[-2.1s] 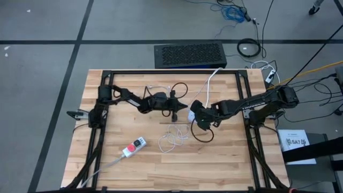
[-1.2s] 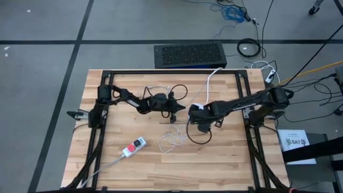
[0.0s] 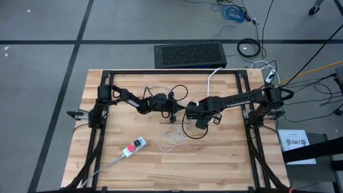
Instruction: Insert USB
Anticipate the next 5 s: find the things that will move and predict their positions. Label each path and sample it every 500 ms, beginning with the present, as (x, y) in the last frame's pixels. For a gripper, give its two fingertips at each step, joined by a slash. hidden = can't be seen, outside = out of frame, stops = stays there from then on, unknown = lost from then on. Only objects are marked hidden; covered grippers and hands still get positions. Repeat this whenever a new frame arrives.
square white power strip: (197, 112) (197, 112) (197, 111) (198, 111) (198, 110) (198, 110) (198, 109) (198, 109) (201, 110) (206, 111) (212, 112)
robot's right gripper: (203, 115)/(201, 114) (205, 116)/(202, 115) (205, 114)/(202, 113) (205, 114)/(202, 112) (205, 114)/(202, 113) (201, 116)/(196, 111) (199, 109)/(199, 108) (202, 110)/(202, 110) (202, 110)/(202, 110) (209, 113)/(209, 113) (215, 112)/(216, 111)

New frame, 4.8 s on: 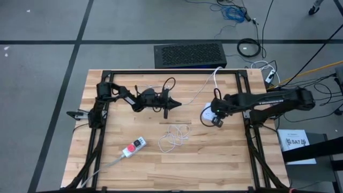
robot's left gripper: (182, 105)/(182, 105) (181, 102)/(181, 102) (179, 101)/(179, 101) (167, 97)/(167, 97) (158, 99)/(158, 99) (157, 94)/(157, 94) (157, 93)/(158, 97) (156, 91)/(158, 96) (155, 87)/(156, 91) stops
robot's right gripper: (217, 113)/(217, 113) (209, 109)/(210, 108) (192, 102)/(192, 101) (185, 102)/(186, 99) (178, 107)/(179, 104) (174, 103)/(175, 100) (174, 100)/(176, 97) (173, 95)/(175, 91) (171, 101)/(173, 96) (174, 99)/(176, 95) (178, 107)/(180, 102)

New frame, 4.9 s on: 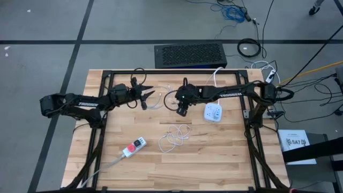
robot's left gripper: (153, 87)/(155, 91) (153, 87)/(155, 91) (153, 87)/(155, 91) (151, 86)/(153, 90) (152, 88)/(153, 92) (152, 88)/(154, 92) (152, 87)/(153, 91) (150, 88)/(151, 91) (153, 88)/(153, 88) stops
robot's right gripper: (178, 105)/(180, 100) (175, 106)/(178, 102) (171, 110)/(173, 105) (165, 107)/(167, 101) (164, 109)/(166, 102) (162, 113)/(163, 106) (165, 114)/(166, 107) (166, 114)/(166, 107) (167, 114)/(167, 106) (173, 109)/(173, 101) (172, 109)/(172, 101)

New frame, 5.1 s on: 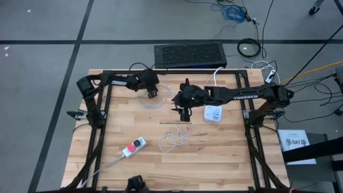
light gray USB cable: (156, 97) (156, 96) (162, 91) (160, 96) (158, 102) (156, 108) (162, 109) (165, 111) (166, 113) (164, 117) (163, 118)
robot's left gripper: (152, 82)/(154, 87) (154, 84)/(154, 84) (157, 77)/(157, 77) (149, 75)/(149, 75) (154, 85)/(154, 85) (157, 90)/(157, 90) (159, 94)/(159, 94) (161, 96)/(161, 96) (160, 103)/(161, 105) (160, 110)/(159, 115) (162, 113)/(161, 118)
robot's right gripper: (172, 109)/(172, 101) (172, 109)/(172, 101) (181, 110)/(181, 102) (173, 114)/(173, 107) (168, 110)/(169, 103) (161, 105)/(164, 99) (157, 91)/(162, 87) (159, 89)/(159, 89) (157, 96)/(157, 96) (155, 107)/(155, 107) (154, 109)/(154, 109)

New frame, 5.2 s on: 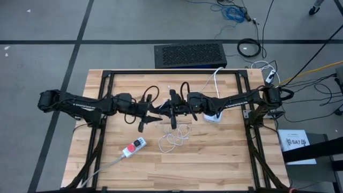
light gray USB cable: (163, 118) (163, 118) (161, 119) (154, 120) (148, 123) (146, 122) (146, 122) (146, 124) (146, 126) stops
robot's left gripper: (163, 114)/(162, 119) (163, 112)/(163, 113) (154, 110)/(154, 111) (143, 119)/(143, 120) (133, 139)/(134, 140) (130, 141)/(130, 142) (132, 139)/(133, 140) (134, 151)/(134, 152) (135, 148)/(135, 149) (127, 144)/(127, 145) (132, 137)/(132, 138)
robot's right gripper: (154, 110)/(154, 110) (155, 111)/(155, 111) (161, 113)/(161, 109) (164, 133)/(163, 127) (162, 139)/(161, 133) (159, 130)/(159, 124) (158, 129)/(158, 123) (153, 137)/(154, 131) (153, 139)/(154, 133) (145, 149)/(145, 141) (154, 147)/(153, 138)

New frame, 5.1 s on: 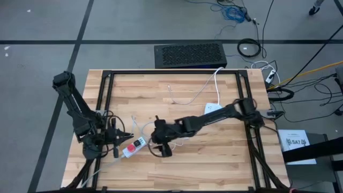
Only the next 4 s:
white power strip with red socket: (134, 147) (134, 147) (134, 147) (135, 149) (141, 143) (149, 136) stops
robot's left gripper: (133, 135)/(133, 136) (130, 128)/(130, 129) (130, 125)/(130, 126) (133, 125)/(133, 126) (135, 129)/(136, 130) (140, 138)/(141, 139) (144, 138)/(144, 138) (145, 136)/(146, 137) (147, 134)/(148, 135)
robot's right gripper: (153, 147)/(151, 138) (145, 141)/(142, 132) (144, 146)/(139, 136) (142, 148)/(138, 140) (145, 145)/(142, 139) (159, 136)/(156, 130) (158, 138)/(155, 132) stops

